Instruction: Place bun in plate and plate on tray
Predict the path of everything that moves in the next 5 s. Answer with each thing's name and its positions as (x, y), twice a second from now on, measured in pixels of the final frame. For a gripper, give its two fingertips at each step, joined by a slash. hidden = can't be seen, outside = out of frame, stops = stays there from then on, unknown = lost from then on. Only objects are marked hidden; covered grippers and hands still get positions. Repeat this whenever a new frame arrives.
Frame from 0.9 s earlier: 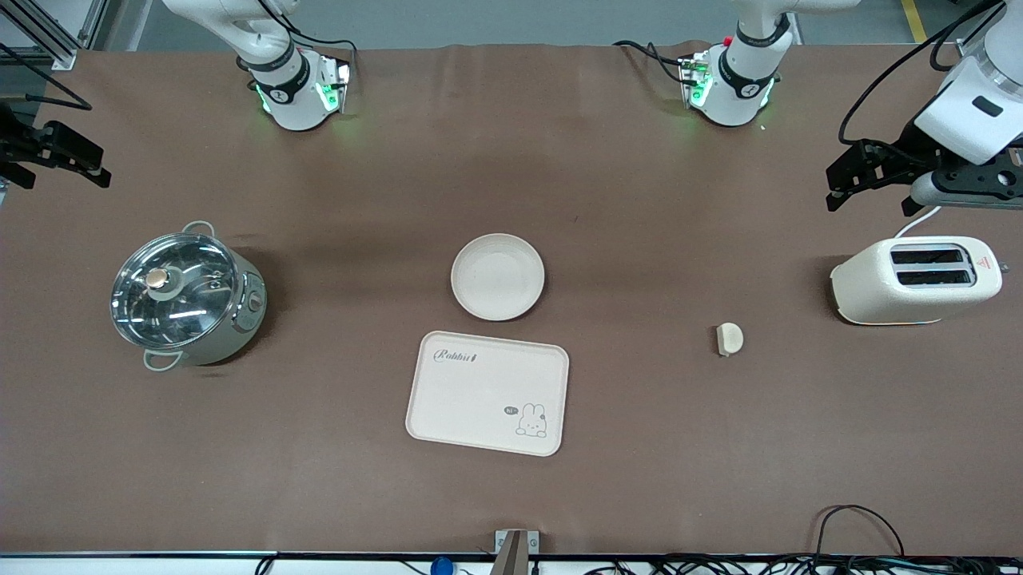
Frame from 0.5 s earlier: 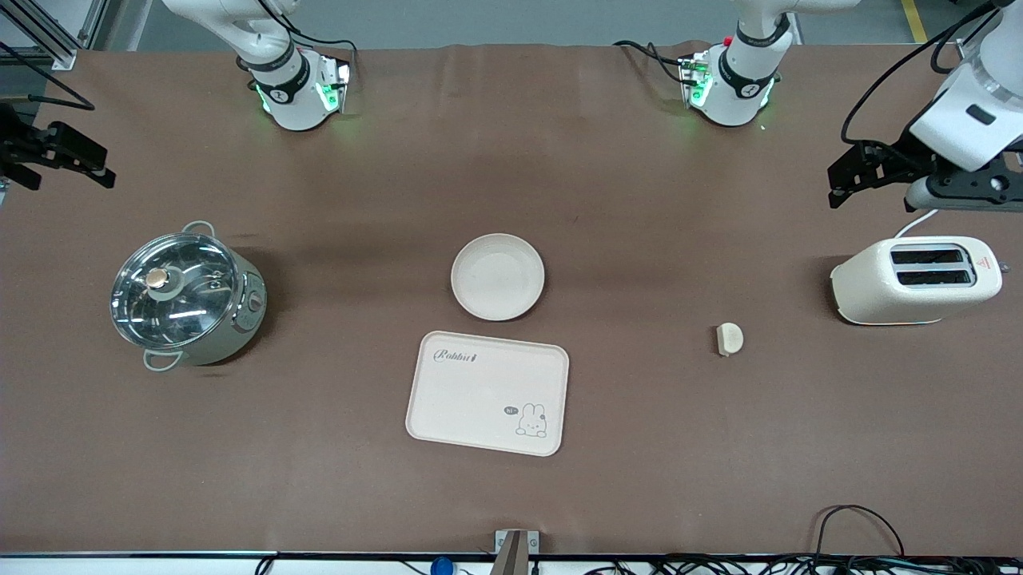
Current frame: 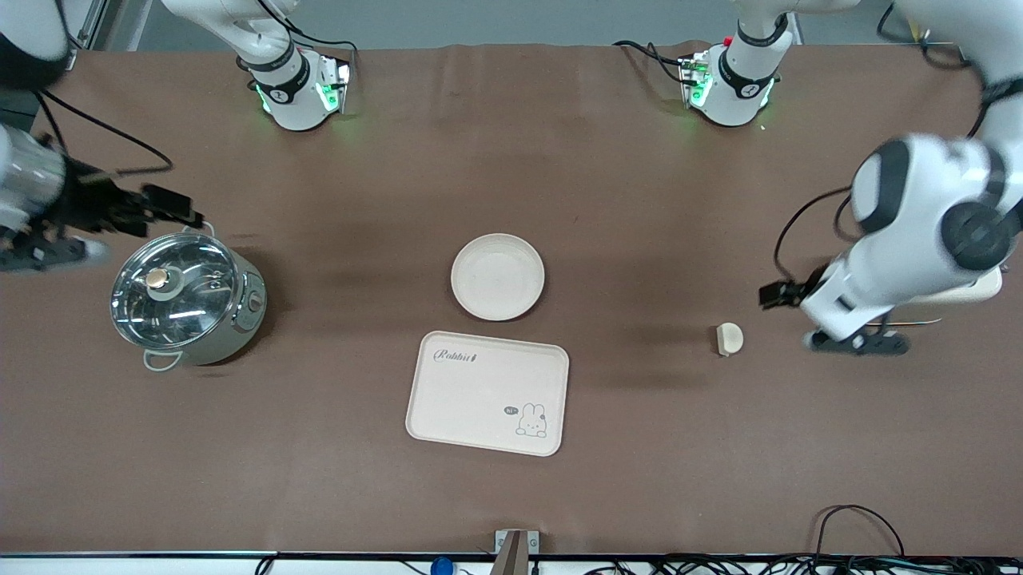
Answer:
small white bun: (729, 339) (729, 339) (729, 341) (664, 327) (590, 310) hidden hidden hidden (504, 291) stops
robot's left gripper: (766, 306)/(819, 308) (719, 341)/(761, 343) (722, 340)/(739, 341) (692, 341)/(695, 341) (560, 297)/(563, 296) (499, 286)/(507, 283) (483, 290)/(519, 281) (482, 290)/(521, 281) (516, 307)/(558, 301) (663, 340)/(715, 342) (797, 290)/(861, 293)
robot's right gripper: (151, 232)/(202, 224) (300, 311)/(339, 309) (394, 304)/(433, 299) (404, 292)/(441, 291) (423, 286)/(458, 288) (427, 280)/(461, 282) (427, 280)/(461, 282) (435, 279)/(461, 281) (441, 280)/(457, 281) stops

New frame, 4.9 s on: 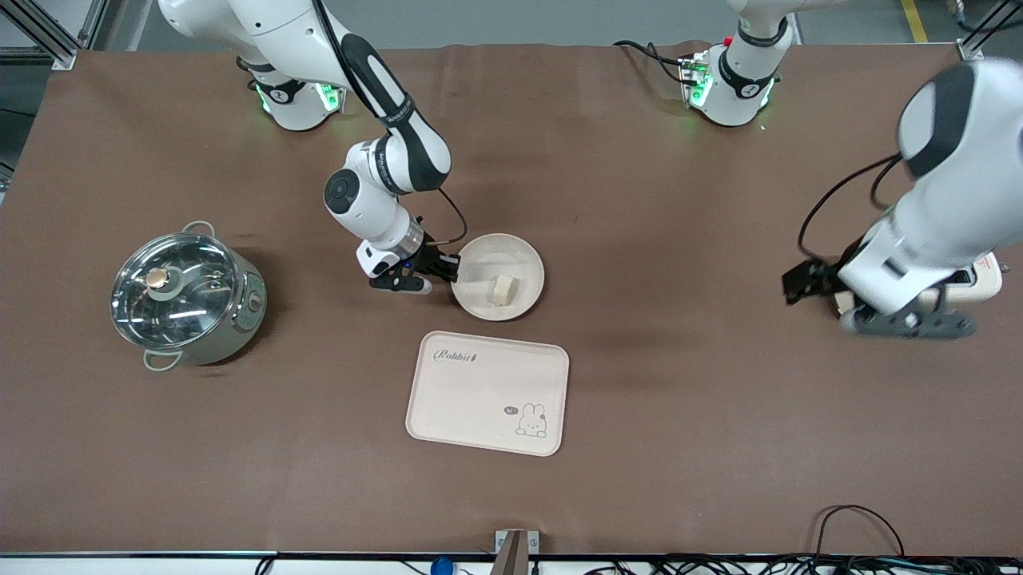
small white bun: (504, 291) (502, 301) (505, 310) (502, 350) (482, 395) (488, 405) stops
round cream plate: (497, 276) (499, 281) (503, 287) (500, 327) (478, 372) (483, 382) stops
robot's left gripper: (789, 300)/(852, 304) (841, 226)/(915, 229) (858, 214)/(932, 218) (866, 211)/(942, 221) stops
robot's right gripper: (448, 279)/(455, 279) (454, 278)/(456, 278) (458, 283)/(459, 283) (449, 328)/(450, 328) (426, 377)/(428, 377) (437, 385)/(438, 385) (433, 387)/(444, 387) (401, 389)/(437, 392) (364, 368)/(402, 370) (276, 307)/(322, 305) (150, 259)/(204, 264)

